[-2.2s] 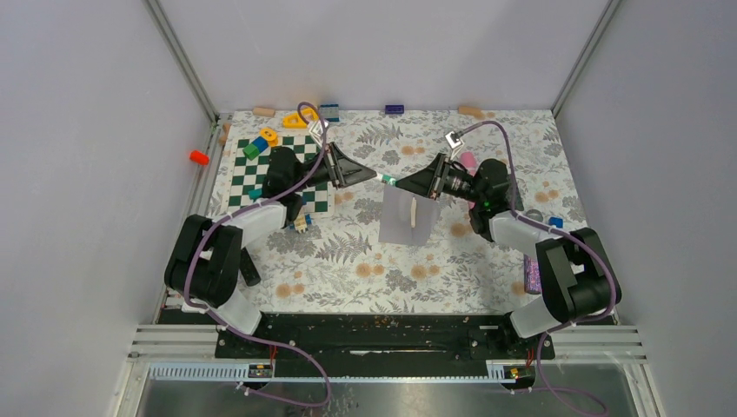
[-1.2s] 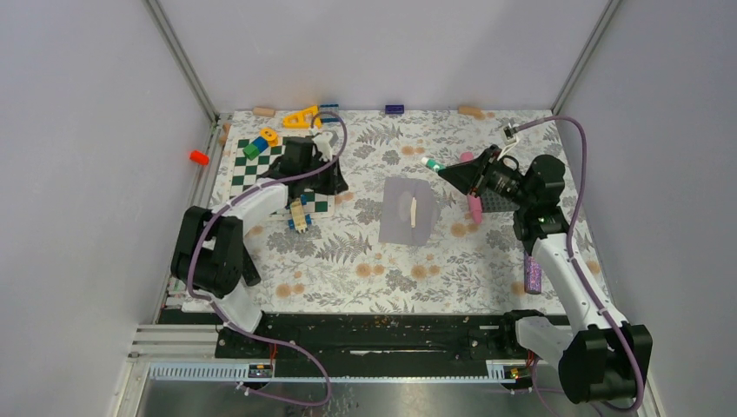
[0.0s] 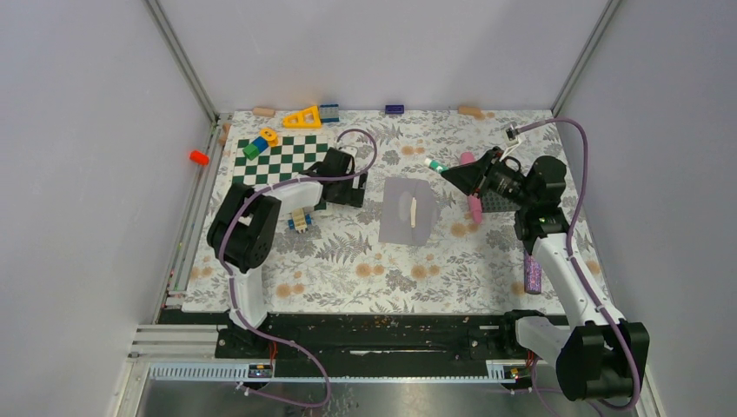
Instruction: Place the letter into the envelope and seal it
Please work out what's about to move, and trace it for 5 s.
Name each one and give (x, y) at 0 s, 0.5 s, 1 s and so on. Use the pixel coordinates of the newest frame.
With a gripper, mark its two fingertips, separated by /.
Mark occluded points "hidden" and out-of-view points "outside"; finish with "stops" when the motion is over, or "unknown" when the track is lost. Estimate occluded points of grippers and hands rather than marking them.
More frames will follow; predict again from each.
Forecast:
green and white glue stick: (435, 166) (433, 174) (413, 203) (402, 222) (400, 230) (401, 232) (401, 232) (401, 231) (406, 235) (410, 247) (409, 250)
robot's left gripper: (332, 196)/(359, 201) (341, 165)/(365, 186) (373, 192)/(377, 226) (388, 208)/(386, 243) (398, 220)/(396, 243) (399, 226)/(399, 242) (400, 228)/(400, 238) (400, 231)/(400, 237) (401, 228)/(401, 234) (402, 248)/(401, 253) (403, 249)/(403, 254)
robot's right gripper: (443, 171)/(446, 170) (441, 178)/(444, 176) (422, 206)/(423, 204) (411, 223)/(412, 221) (407, 230)/(408, 228) (407, 232)/(407, 229) (406, 233)/(407, 230) (405, 234)/(407, 226) (411, 229)/(413, 222) (430, 259)/(430, 225) (426, 268)/(423, 244)

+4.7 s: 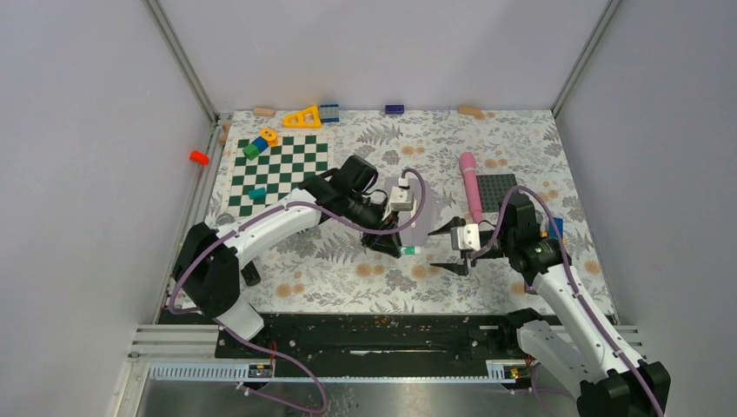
robot's left gripper: (402, 250)/(401, 255) (403, 250)/(403, 254) (404, 250)/(403, 254) (398, 246)/(397, 251) (401, 234)/(401, 240) (403, 248)/(403, 253) (406, 255)/(405, 260) (406, 255)/(406, 259) (406, 254)/(406, 258) (407, 252)/(406, 256) (406, 246)/(406, 251)
robot's right gripper: (430, 264)/(428, 235) (422, 261)/(419, 240) (418, 254)/(417, 245) (411, 249)/(411, 242) (404, 226)/(404, 223) (425, 248)/(426, 218) (428, 265)/(425, 244) (425, 266)/(422, 248) (424, 265)/(421, 249) (419, 256)/(418, 248) (418, 255)/(416, 241)

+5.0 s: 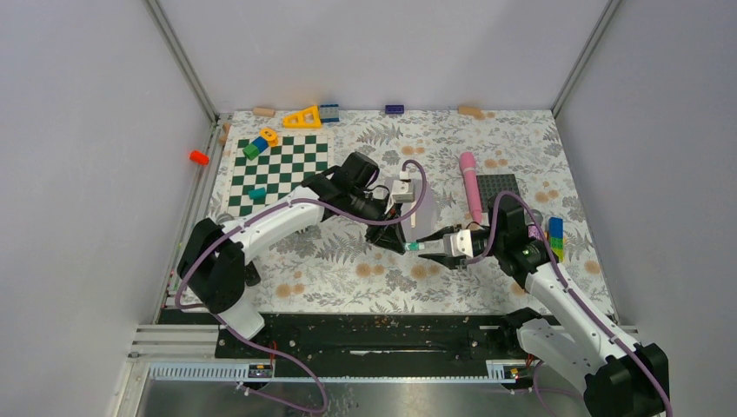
green and white glue stick: (412, 247) (412, 244) (412, 244) (412, 245) (408, 241) (408, 234) (408, 227) (410, 247) (411, 253) stops
robot's left gripper: (406, 246)/(406, 251) (406, 244)/(405, 248) (405, 243)/(405, 247) (404, 244)/(404, 249) (400, 240)/(400, 245) (396, 235)/(397, 241) (401, 226)/(402, 232) (405, 251)/(404, 256) (406, 256)/(405, 260) stops
robot's right gripper: (418, 255)/(416, 241) (418, 253)/(417, 237) (419, 252)/(418, 237) (418, 248)/(418, 240) (415, 244)/(415, 237) (408, 235)/(410, 232) (412, 223)/(415, 219) (431, 250)/(429, 219) (430, 271)/(425, 249) (426, 270)/(420, 250) (422, 261)/(419, 253)

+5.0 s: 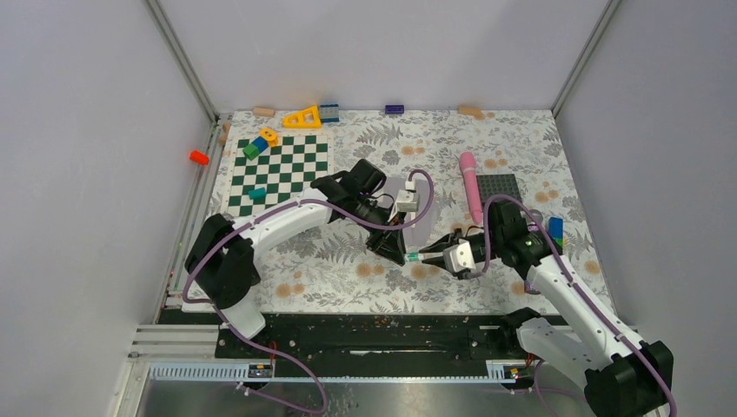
green and white glue stick: (412, 257) (407, 249) (406, 240) (409, 243) (412, 256) (411, 260) (411, 262) (410, 254) (408, 244) (407, 228) (411, 216)
robot's left gripper: (406, 258)/(405, 263) (400, 248)/(400, 253) (398, 236)/(399, 242) (404, 244)/(404, 250) (406, 261)/(405, 265) (406, 263)/(405, 267) (404, 265)/(404, 269) (403, 259)/(403, 263) (399, 238)/(399, 244) (400, 214)/(402, 219) (405, 210)/(405, 212)
robot's right gripper: (421, 260)/(419, 253) (415, 251)/(414, 244) (407, 228)/(409, 225) (422, 255)/(420, 224) (428, 269)/(423, 242) (424, 272)/(418, 252) (420, 266)/(417, 257) (420, 263)/(418, 255) (409, 246)/(409, 243) (421, 246)/(421, 225) (417, 237)/(421, 207)

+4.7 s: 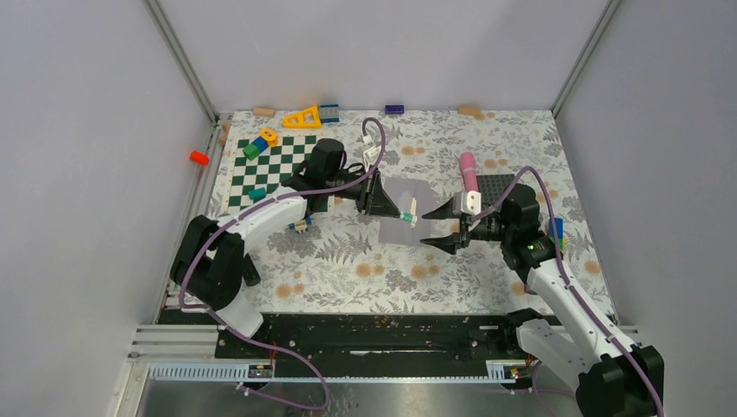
green and white glue stick: (408, 217) (413, 215) (411, 215) (412, 218) (412, 224) (412, 225) (410, 224) (407, 220) (410, 233) (414, 238) (416, 234)
robot's left gripper: (399, 211)/(401, 213) (406, 209)/(406, 211) (404, 213)/(405, 215) (405, 219)/(406, 221) (403, 227)/(404, 229) (405, 225)/(404, 228) (403, 225)/(403, 228) (399, 221)/(400, 226) (404, 234)/(404, 237) (409, 237)/(408, 239) (410, 235)/(409, 238)
robot's right gripper: (420, 239)/(422, 217) (413, 232)/(420, 202) (415, 220)/(426, 192) (415, 221)/(425, 193) (420, 231)/(422, 207) (419, 235)/(418, 220) (417, 224)/(417, 220) (411, 211)/(411, 212) (427, 226)/(427, 196) (430, 246)/(430, 212) (417, 247)/(416, 221)

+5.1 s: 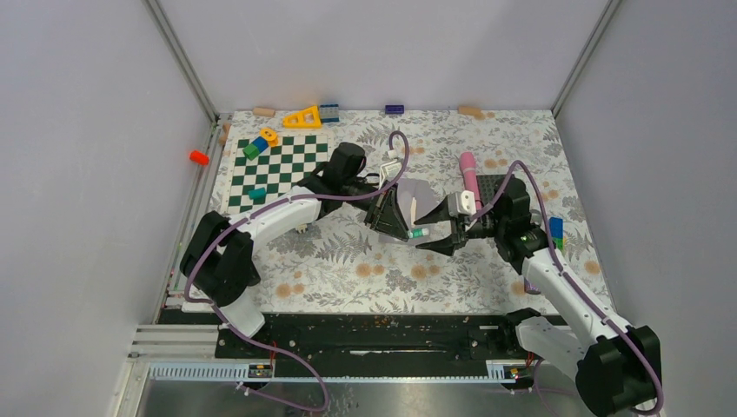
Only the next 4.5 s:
green and white glue stick: (417, 233) (418, 235) (423, 225) (425, 213) (415, 200) (408, 195) (409, 200) (411, 199) (409, 195) (404, 187)
robot's left gripper: (410, 235)/(409, 238) (410, 236)/(409, 239) (409, 230)/(406, 241) (381, 201)/(390, 212) (387, 216)/(387, 216) stops
robot's right gripper: (415, 245)/(414, 223) (413, 242)/(412, 231) (413, 239)/(413, 231) (428, 214)/(430, 208) (417, 185)/(421, 182) (407, 200)/(412, 198) (409, 200)/(414, 198) (410, 200)/(415, 197) (408, 195)/(413, 193) (403, 188)/(408, 186)

